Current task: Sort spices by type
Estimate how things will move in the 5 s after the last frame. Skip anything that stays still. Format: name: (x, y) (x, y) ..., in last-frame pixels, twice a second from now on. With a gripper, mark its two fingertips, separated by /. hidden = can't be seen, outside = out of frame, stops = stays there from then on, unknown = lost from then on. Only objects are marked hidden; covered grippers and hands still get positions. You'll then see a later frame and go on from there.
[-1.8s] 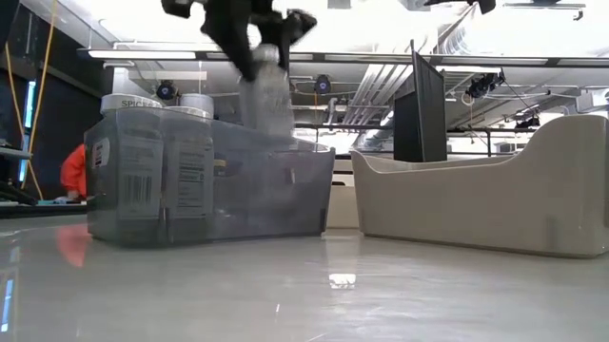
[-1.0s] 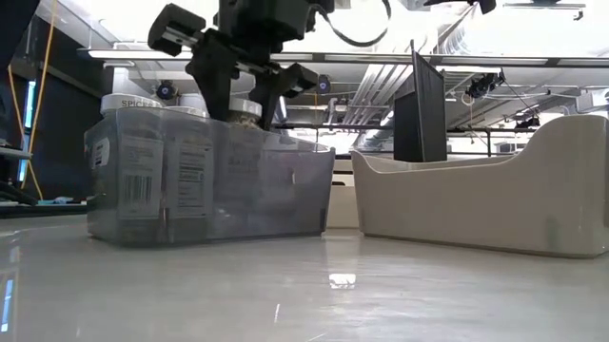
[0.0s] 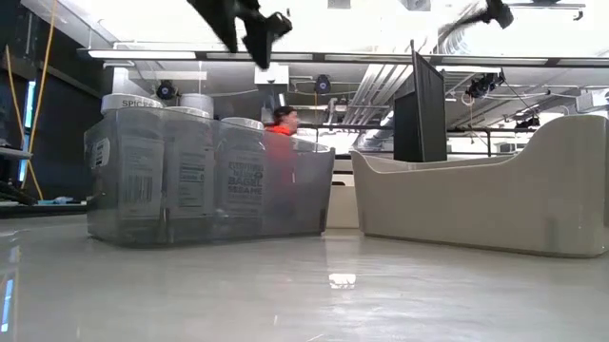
yellow-lidded spice jar with dark label: hidden hidden hidden hidden hidden (404, 36) (392, 25) (379, 14) (374, 13) (362, 25) (324, 85)
robot's left gripper: (262, 70)/(234, 54) (278, 16)/outside (293, 6)/outside outside (299, 3)/outside outside (367, 5)/(365, 30) outside/(375, 17) outside/(376, 12) outside/(364, 18) (331, 83)/(334, 94)
robot's right gripper: (416, 4)/(438, 37) (463, 136)/(501, 136) (453, 187)/(501, 194) (456, 220)/(505, 223) (460, 188)/(487, 193) (395, 38)/(400, 59) (370, 21)/(372, 44) (371, 12)/(371, 34) (361, 8)/(361, 30) outside/(369, 30) outside/(414, 1)

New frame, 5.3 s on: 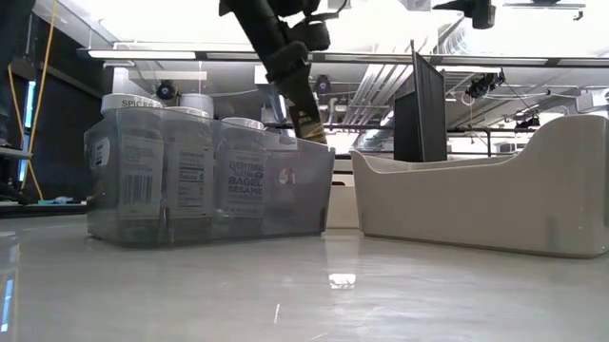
yellow-lidded jar of dark red spice: hidden hidden hidden hidden hidden hidden hidden hidden hidden (333, 77) (331, 108)
robot's left gripper: (314, 115)/(316, 114) (315, 156)/(316, 155) (318, 160)/(319, 160) (321, 127)/(323, 124) (235, 123)/(244, 119) (211, 155)/(223, 153) (209, 168)/(220, 166) (200, 173)/(210, 172) (209, 164)/(215, 162) (308, 63)/(312, 60) (333, 90)/(336, 88)
robot's right gripper: outside/(431, 6) outside/(428, 21) outside/(428, 22) outside/(426, 21) outside/(427, 25) outside/(428, 28) outside/(425, 36) (410, 3)/(420, 41) outside/(425, 21) outside/(435, 9) outside/(432, 13)

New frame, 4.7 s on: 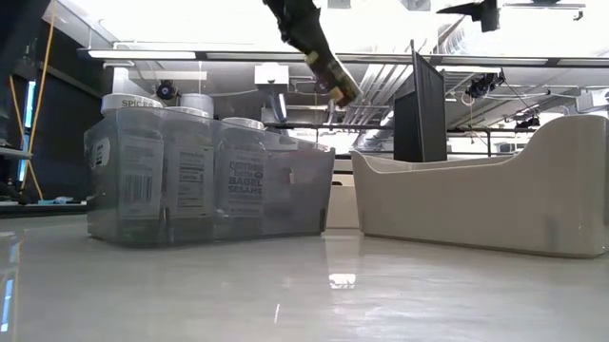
yellow-lidded jar of dark red spice: (333, 77) (330, 128) (334, 156) (330, 160) (326, 165) (324, 167) (324, 167) (329, 176) stops
robot's left gripper: (323, 62)/(328, 58) (328, 111)/(329, 109) (332, 140)/(333, 137) (329, 149)/(331, 147) (324, 150)/(325, 148) (320, 151)/(324, 149) (322, 150)/(324, 149) (320, 151)/(324, 148) (322, 106)/(327, 95) (318, 36)/(324, 14) (271, 70)/(279, 41)
robot's right gripper: outside/(435, 10) outside/(431, 14) outside/(431, 17) outside/(431, 19) outside/(431, 19) outside/(430, 18) outside/(430, 18) outside/(430, 18) outside/(429, 27) (412, 58)/(433, 87) (400, 98)/(426, 119)

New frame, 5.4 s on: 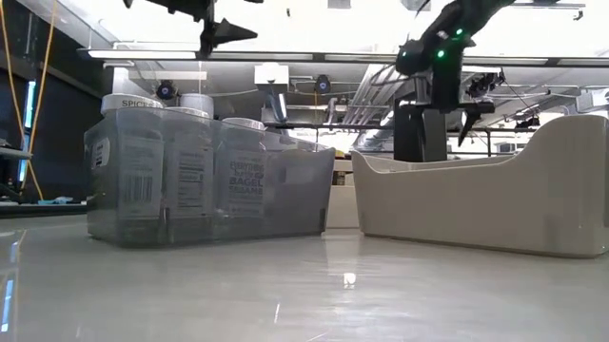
yellow-lidded spice jar with yellow label: hidden hidden hidden hidden hidden (412, 141) (386, 143) (360, 145) (352, 148) (349, 150) (347, 154)
robot's left gripper: (258, 35)/(263, 3) (257, 37)/(264, 7) (255, 40)/(263, 10) (242, 56)/(249, 25) (242, 47)/(248, 15) (236, 35)/(240, 3) stops
robot's right gripper: (424, 146)/(457, 147) (444, 173)/(477, 168) (438, 173)/(471, 170) (440, 186)/(473, 182) (448, 185)/(469, 182) (384, 117)/(401, 122) (353, 65)/(367, 81) (338, 134)/(354, 141) (328, 147)/(344, 151) stops

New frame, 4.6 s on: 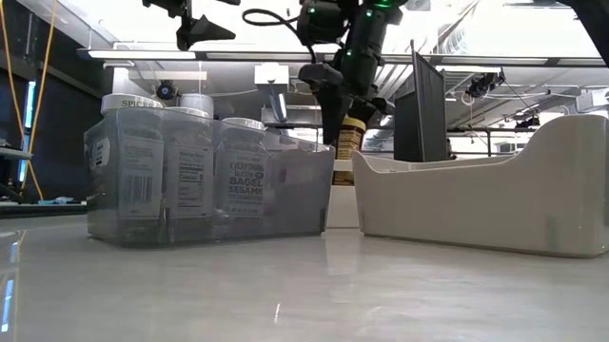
yellow-lidded spice jar with yellow label: (348, 151) (347, 154) (345, 157) (343, 167) (340, 180) stops
robot's right gripper: (327, 145)/(344, 150) (327, 144)/(344, 149) (331, 144)/(339, 149) (324, 161)/(330, 162) (321, 170)/(328, 168) (316, 129)/(320, 135) (337, 151)/(336, 152) (334, 173)/(334, 173) (332, 172)/(332, 172) (326, 170)/(326, 170) (337, 96)/(337, 97)

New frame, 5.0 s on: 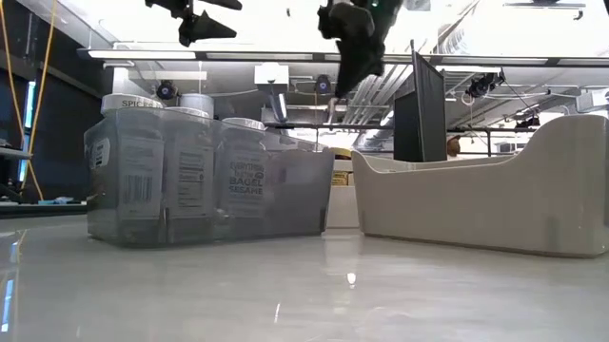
green-lidded glass herb jar: hidden hidden hidden hidden hidden hidden hidden hidden hidden (595, 215) (580, 223)
robot's left gripper: (237, 34)/(242, 9) (237, 33)/(242, 9) (239, 27)/outside (244, 15)/outside (243, 16)/outside (244, 14)/outside (244, 14)/outside (244, 14)/outside (245, 11)/outside outside (229, 4)/outside
robot's right gripper: (337, 96)/(337, 97) (469, 35)/(470, 60) outside outside outside outside outside outside outside outside (369, 21)/(391, 48)

